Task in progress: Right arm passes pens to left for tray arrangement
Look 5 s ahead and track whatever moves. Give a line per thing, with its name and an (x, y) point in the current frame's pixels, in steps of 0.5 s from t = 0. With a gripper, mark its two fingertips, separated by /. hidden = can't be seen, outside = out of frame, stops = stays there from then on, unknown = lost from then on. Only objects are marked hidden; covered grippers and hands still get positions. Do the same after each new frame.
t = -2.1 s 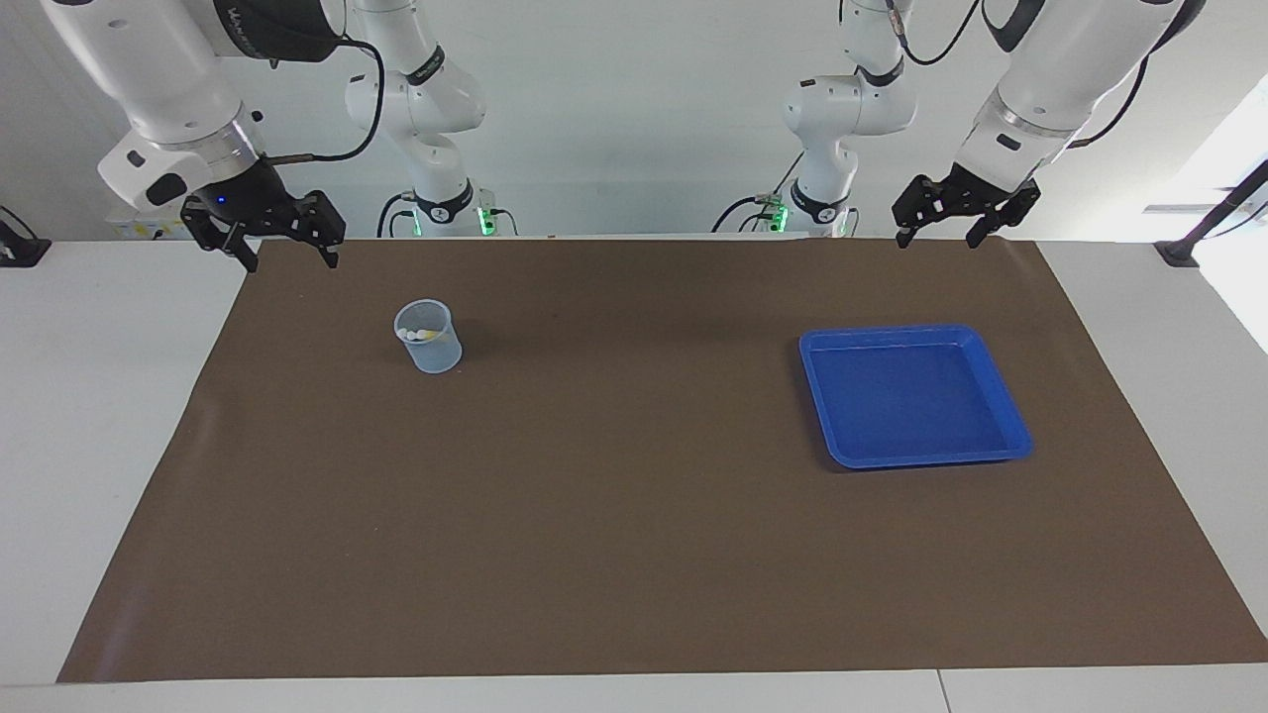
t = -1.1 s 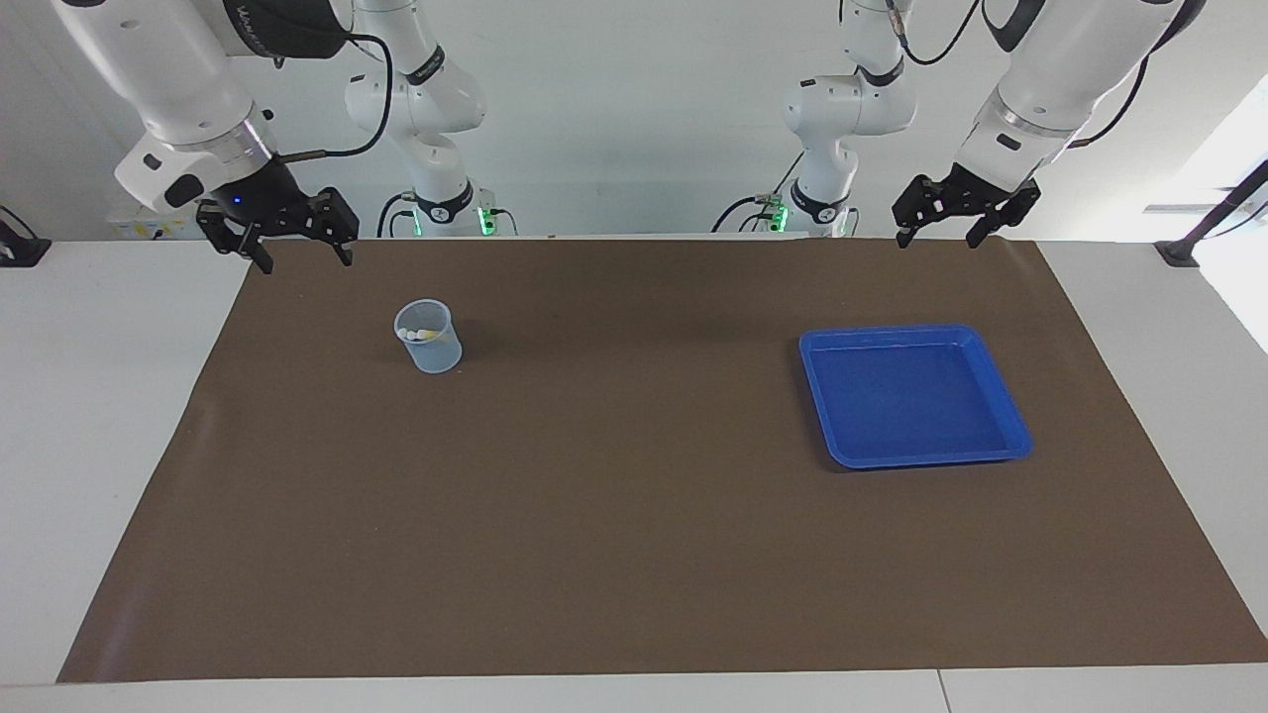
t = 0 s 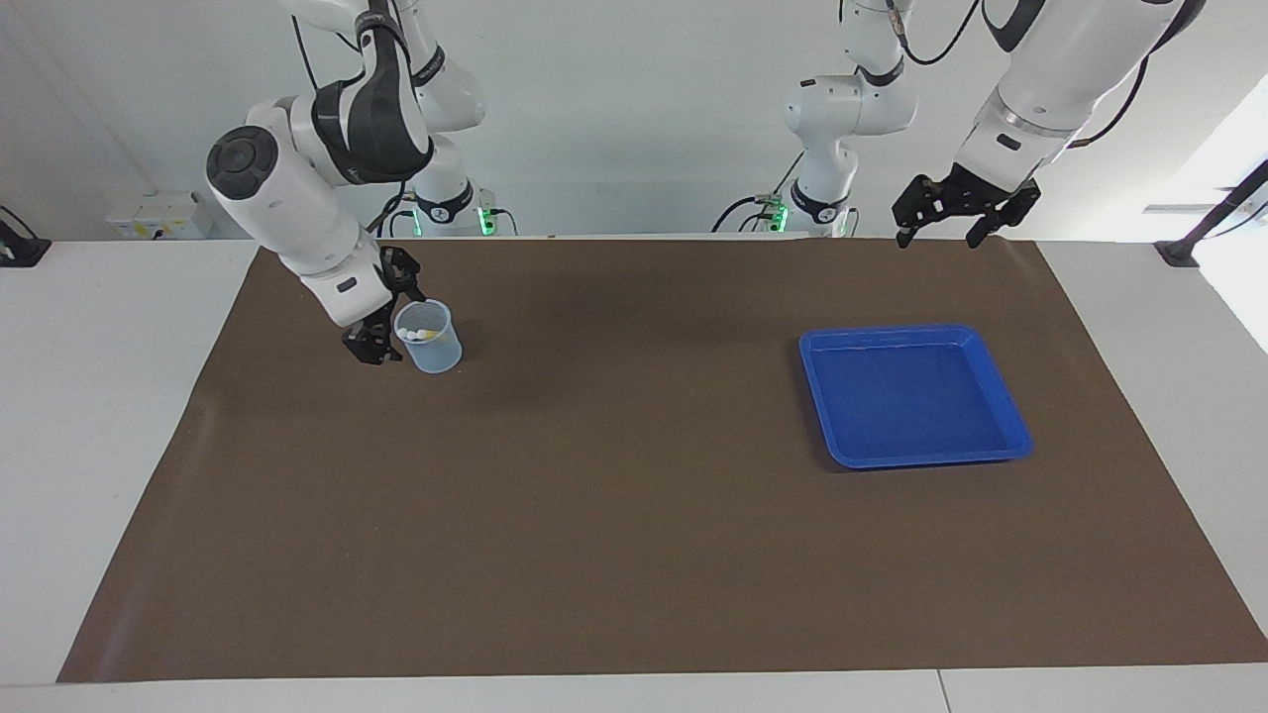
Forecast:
yellow pen: (432, 339) (432, 339) (432, 339) (432, 339) (432, 339) (433, 336) (434, 331) (431, 315) (447, 284) (523, 267) (576, 265)
robot's left gripper: (906, 242)/(970, 241) (906, 242)/(970, 241) (906, 242)/(970, 241) (906, 242)/(971, 241) (906, 242)/(971, 241) (906, 242)/(970, 241) (905, 242)/(969, 241) (904, 243)/(968, 241) (867, 255)/(914, 241) (785, 272)/(805, 242) (734, 289)/(730, 240)
robot's right gripper: (400, 357)/(421, 303) (432, 348)/(436, 311) (430, 350)/(432, 315) (422, 352)/(424, 316) (423, 349)/(424, 319) (424, 344)/(425, 325) (424, 337)/(425, 327) (413, 301)/(416, 291) (429, 250)/(438, 241) (493, 248)/(503, 241) (589, 247)/(599, 243)

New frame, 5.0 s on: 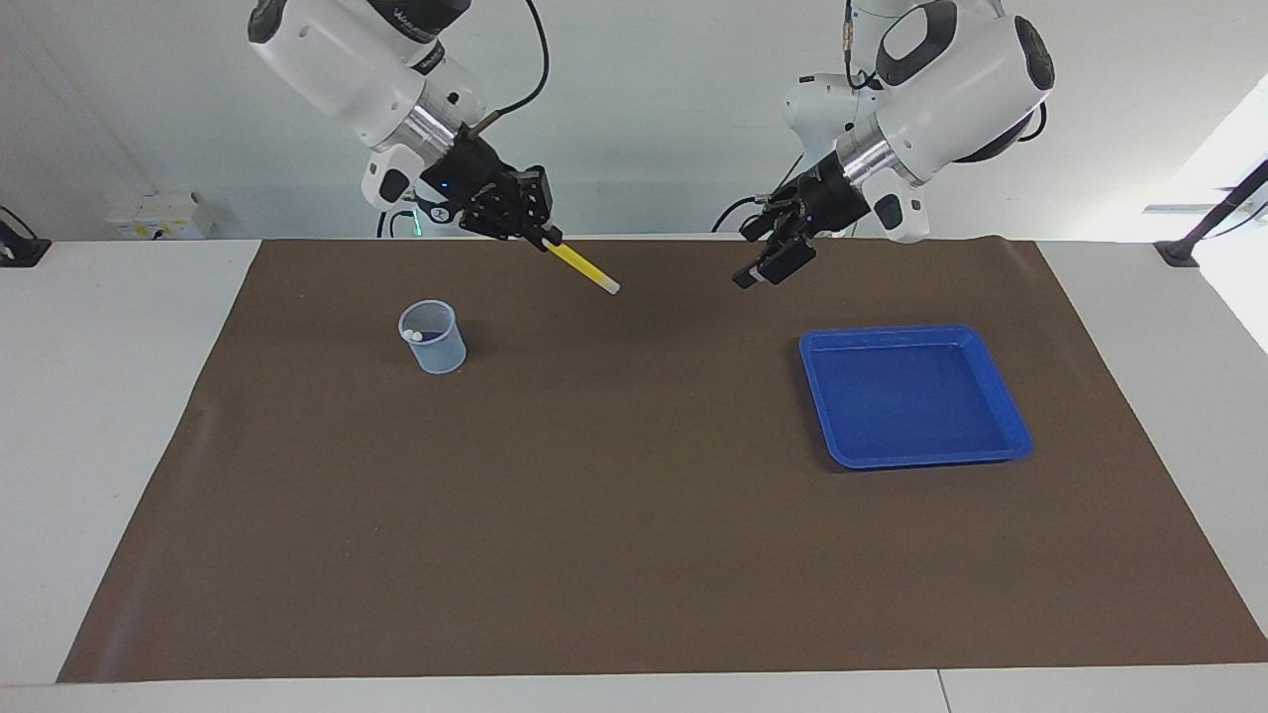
yellow pen: (580, 265) (652, 273) (662, 275) (662, 276) (662, 277) (663, 276) (667, 278) (698, 297) (779, 339) (856, 370) (871, 381)
robot's left gripper: (729, 291)/(724, 241) (681, 312)/(679, 261) (673, 312)/(673, 263) (667, 306)/(667, 272) (665, 301)/(665, 278) (665, 291)/(665, 281) (671, 292)/(670, 282) (697, 313)/(696, 304) (787, 354)/(790, 348) (856, 384)/(865, 381) (871, 397)/(881, 397)
robot's right gripper: (597, 247)/(607, 244) (634, 249)/(643, 246) (633, 251)/(642, 249) (633, 251)/(642, 249) (633, 251)/(642, 249) (631, 253)/(640, 251) (620, 253)/(647, 246) (542, 265)/(596, 246) (463, 291)/(497, 265) (425, 338)/(444, 304) (424, 358)/(438, 326)

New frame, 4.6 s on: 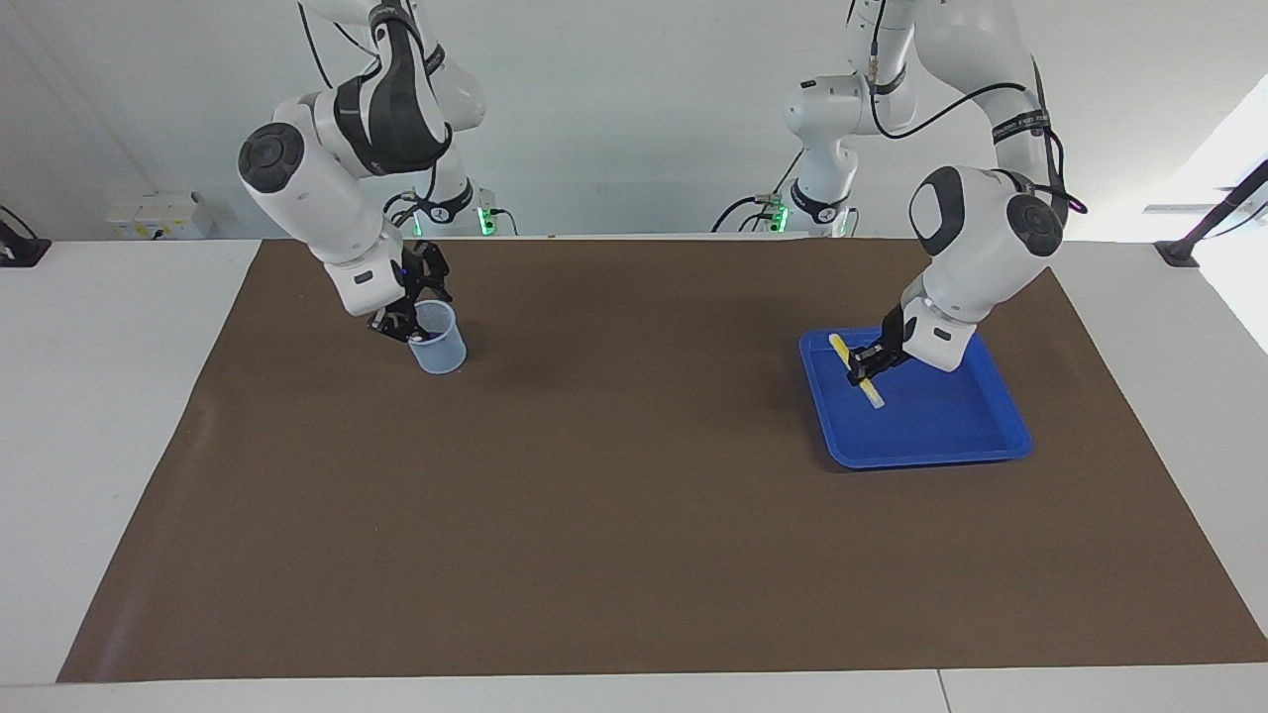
purple pen: (426, 337) (426, 337) (426, 337) (426, 337) (426, 337) (427, 328) (427, 310) (515, 293) (604, 285) (658, 286) (700, 283)
robot's left gripper: (863, 387)/(872, 386) (869, 399)/(879, 399) (863, 402)/(873, 401) (858, 404)/(868, 402) (857, 403)/(867, 402) (850, 404)/(877, 401) (850, 405)/(878, 401) (857, 393)/(886, 389) (836, 327)/(854, 309) (764, 290)/(757, 257) (719, 292)/(706, 251)
robot's right gripper: (418, 347)/(436, 313) (423, 356)/(436, 325) (417, 351)/(427, 328) (418, 349)/(428, 326) (421, 343)/(427, 330) (420, 336)/(425, 327) (426, 295)/(434, 286) (506, 274)/(516, 267) (576, 277)/(586, 273) (634, 273)/(643, 271) (668, 264)/(678, 262)

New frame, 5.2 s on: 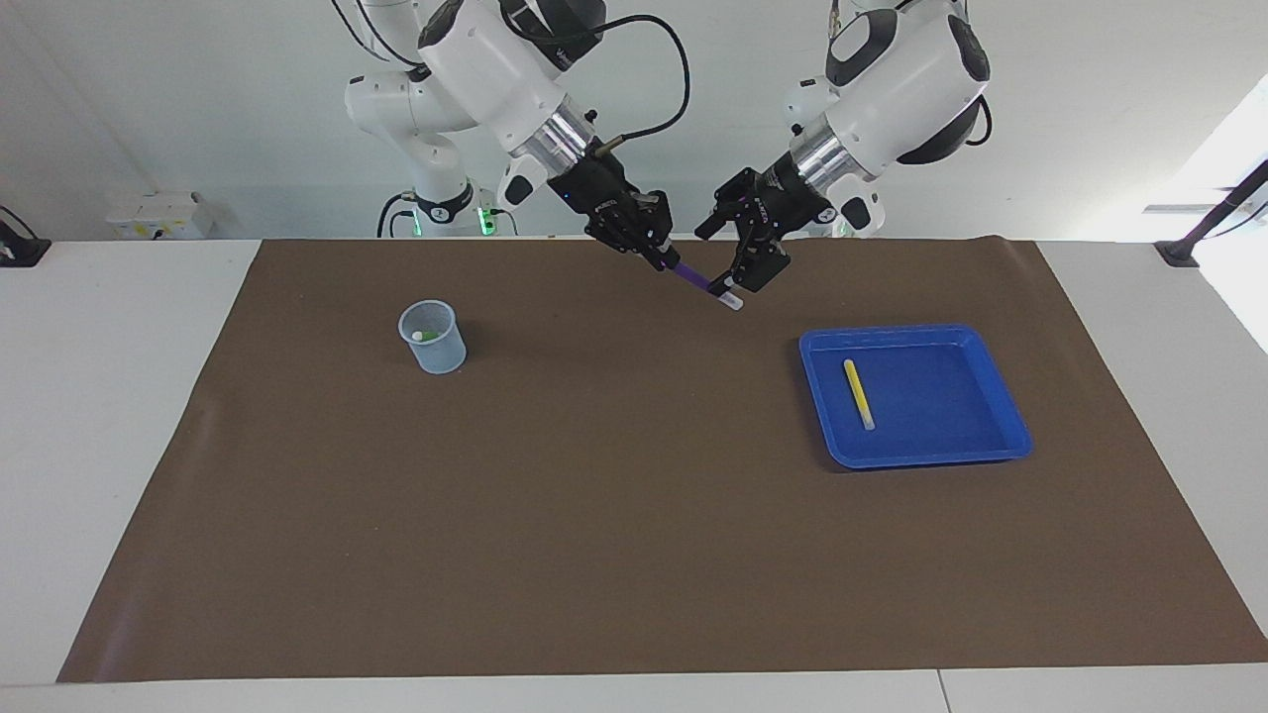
purple pen: (703, 283) (701, 285) (701, 287) (700, 290) (697, 291) (698, 292) (728, 304) (809, 329) (898, 371) (908, 392) (902, 392)
robot's left gripper: (714, 291)/(701, 240) (704, 299)/(688, 252) (704, 304)/(689, 266) (702, 307)/(691, 282) (695, 298)/(691, 288) (701, 302)/(697, 293) (720, 309)/(716, 302) (815, 329)/(816, 323) (896, 372)/(904, 370) (904, 395)/(913, 393) (897, 395)/(906, 393)
robot's right gripper: (667, 266)/(676, 264) (666, 268)/(676, 266) (666, 269)/(675, 267) (665, 270)/(674, 268) (663, 273)/(672, 271) (647, 270)/(675, 266) (531, 274)/(586, 276) (394, 307)/(452, 312) (379, 333)/(433, 334) (396, 339)/(433, 339) (403, 340)/(434, 338)

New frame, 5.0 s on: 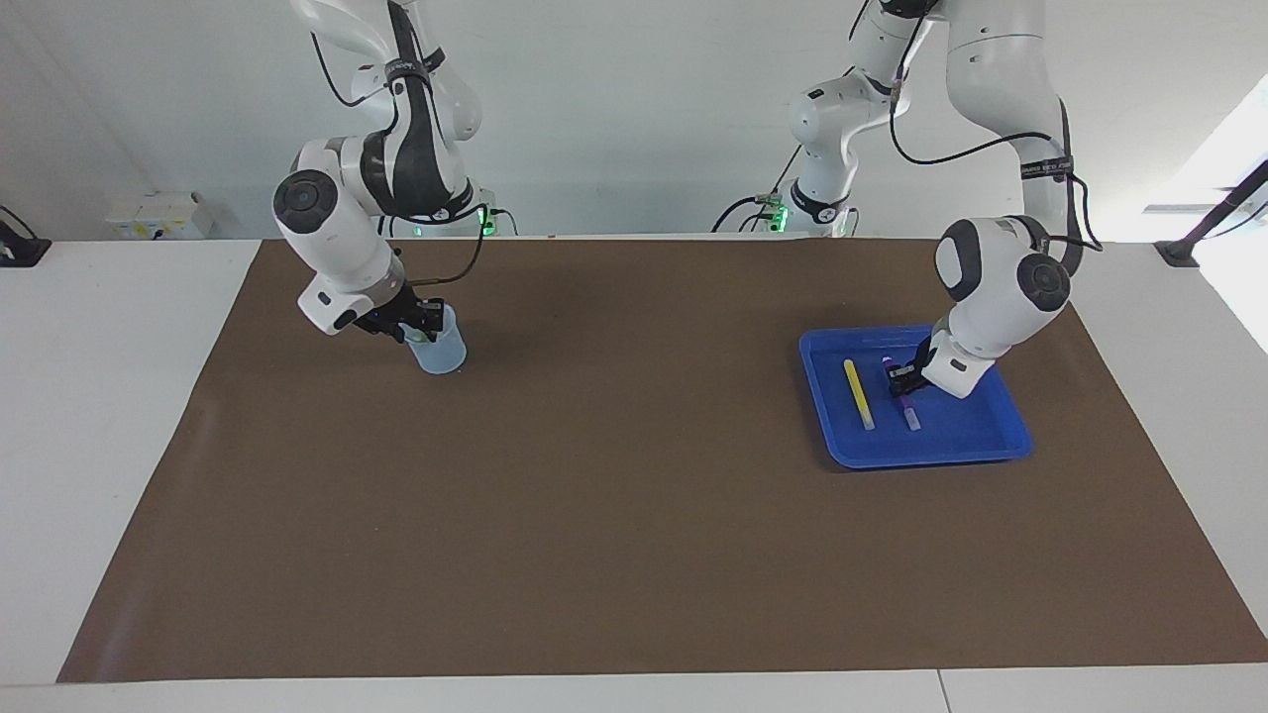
green pen: hidden hidden hidden hidden (456, 279) (530, 289) (638, 290) (693, 283) stops
robot's left gripper: (897, 395)/(906, 393) (895, 394)/(928, 388) (892, 394)/(937, 386) (889, 391)/(927, 370) (822, 352)/(840, 315) (802, 330)/(795, 280) (760, 315)/(747, 259) (699, 297)/(691, 244) (705, 308)/(686, 255) (697, 314)/(676, 266) (695, 308)/(677, 265)
robot's right gripper: (404, 339)/(434, 338) (409, 339)/(429, 338) (411, 338)/(428, 338) (414, 336)/(424, 336) (418, 280)/(429, 278) (528, 283)/(538, 282) (612, 277)/(620, 277) (663, 270)/(670, 271) stops

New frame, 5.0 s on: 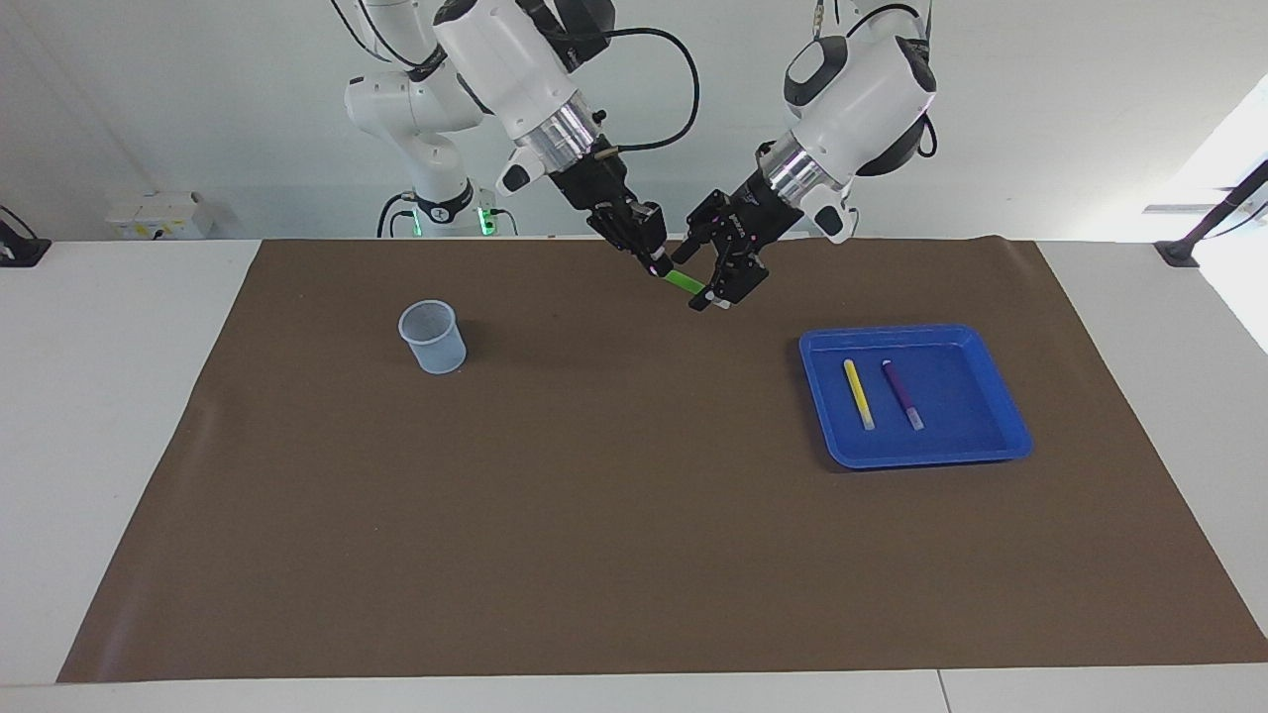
green pen: (693, 285) (693, 285) (694, 285) (697, 288) (738, 306) (851, 339) (918, 383) (944, 398) (956, 403) (953, 394) (943, 393)
robot's left gripper: (695, 308)/(677, 265) (688, 303)/(679, 280) (686, 298)/(683, 289) (690, 299)/(687, 291) (732, 318)/(730, 311) (861, 351)/(863, 346) (929, 391)/(937, 389) (945, 411)/(954, 409) (954, 402)/(962, 401) (947, 394)/(955, 393) (936, 395)/(962, 390)
robot's right gripper: (661, 271)/(668, 272) (660, 272)/(667, 273) (660, 272)/(667, 273) (643, 270)/(669, 274) (513, 279)/(562, 289) (368, 287)/(429, 296) (337, 307)/(400, 318) (314, 304)/(378, 314) (305, 302)/(370, 311) stops

